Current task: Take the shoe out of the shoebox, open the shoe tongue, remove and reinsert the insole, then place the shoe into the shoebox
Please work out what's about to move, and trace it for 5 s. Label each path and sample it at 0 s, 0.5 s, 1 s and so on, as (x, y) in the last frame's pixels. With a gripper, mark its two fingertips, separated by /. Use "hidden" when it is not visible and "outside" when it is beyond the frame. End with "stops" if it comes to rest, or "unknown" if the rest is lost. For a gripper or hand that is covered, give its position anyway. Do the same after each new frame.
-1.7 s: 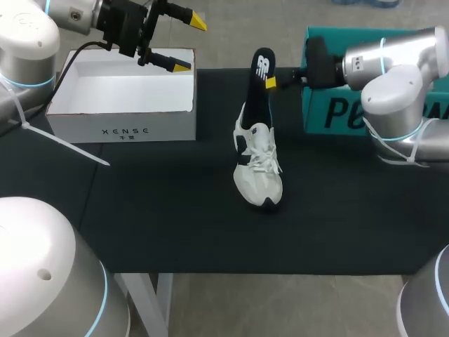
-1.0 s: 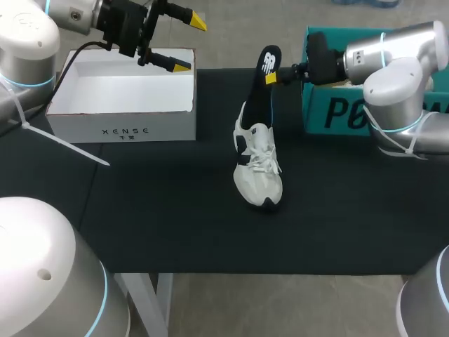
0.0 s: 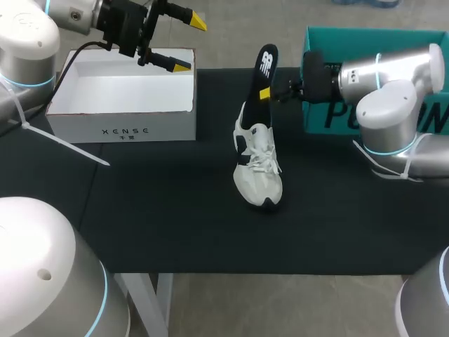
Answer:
black insole with white logo: (260, 100) (258, 101) (256, 102) (255, 104) (254, 108) (253, 111) (253, 115) (256, 117) (257, 119) stops
right gripper: (260, 95)/(260, 98) (260, 102)/(261, 105) (260, 108)/(261, 111) (260, 114)/(261, 116) (258, 117)/(259, 120) (256, 120)/(258, 123) (256, 121)/(259, 126) (259, 121)/(263, 128) (262, 119)/(267, 128) (262, 115)/(267, 123) (259, 117)/(263, 124)

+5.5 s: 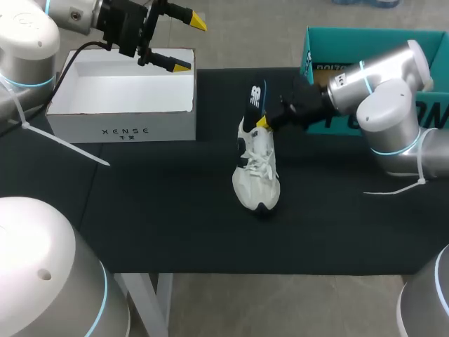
black insole with white logo: (255, 128) (257, 132) (256, 132) (256, 134) (255, 139) (256, 141) (256, 143) (255, 144) (256, 147) (256, 151) (256, 154)
right gripper: (256, 125)/(258, 128) (256, 126)/(259, 131) (260, 121)/(264, 128) (261, 120)/(265, 127) (258, 126)/(261, 130) (257, 127)/(262, 133) (259, 125)/(263, 131) (260, 123)/(263, 127) (261, 124)/(264, 129) stops

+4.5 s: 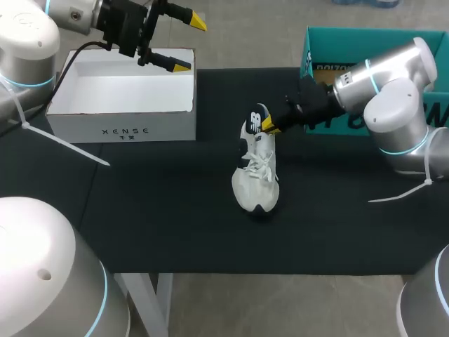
black insole with white logo: (256, 151) (256, 154) (255, 156) (255, 158) (256, 157) (256, 158) (256, 159) stops
right gripper: (262, 127)/(266, 133) (261, 127)/(264, 132) (260, 126)/(262, 130) (259, 129)/(262, 134) (260, 124)/(266, 132) (262, 121)/(266, 125) (257, 118)/(268, 126) (253, 115)/(271, 128) (249, 108)/(271, 125) (243, 92)/(265, 110) (241, 96)/(267, 115)

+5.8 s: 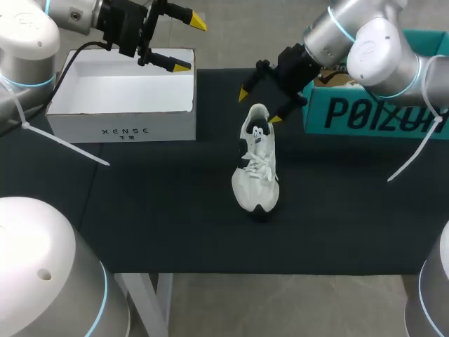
right gripper: (239, 102)/(269, 122) (251, 107)/(268, 118) (263, 112)/(267, 115) (265, 115)/(268, 115) (261, 113)/(263, 113) (259, 124)/(262, 124) (256, 137)/(259, 137) (257, 140)/(260, 140) (253, 135)/(256, 135) (257, 136)/(260, 136) (253, 142)/(264, 144)

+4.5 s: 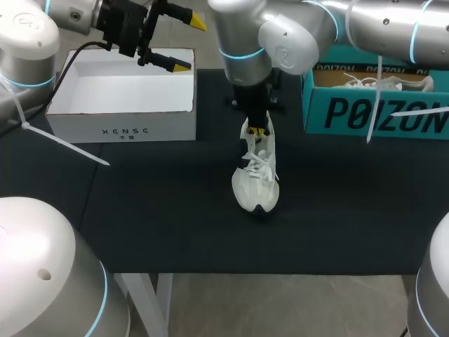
right gripper: (257, 136)/(260, 136) (253, 142)/(264, 144) (242, 139)/(271, 145) (248, 138)/(262, 141) (257, 147)/(261, 148) (258, 147)/(261, 147) (254, 126)/(256, 126) (249, 123)/(251, 123) (239, 129)/(260, 117) (251, 128)/(260, 111) (265, 127)/(267, 107)

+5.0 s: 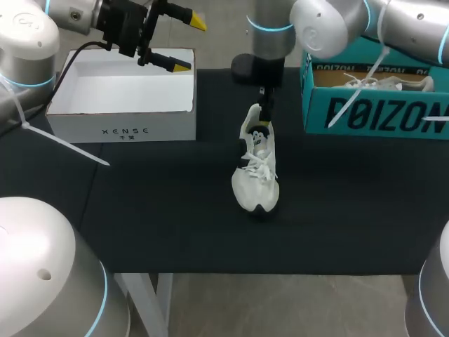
white sneaker: (256, 160) (256, 160) (256, 160) (261, 158) (267, 155) (262, 138) (261, 107) (263, 102) (290, 62) (300, 34) (319, 18)
black insole with white logo: (256, 164) (256, 164) (256, 164) (261, 162) (266, 160) (262, 143) (261, 112) (263, 107) hidden hidden hidden
right gripper: (265, 127)/(267, 107) (259, 126)/(260, 105) (262, 137)/(263, 121) (261, 133)/(262, 121) (259, 128)/(260, 121) (259, 107)/(260, 103) (267, 74)/(268, 69) (269, 69)/(270, 64) (321, 35)/(325, 32) (351, 18)/(356, 17) outside

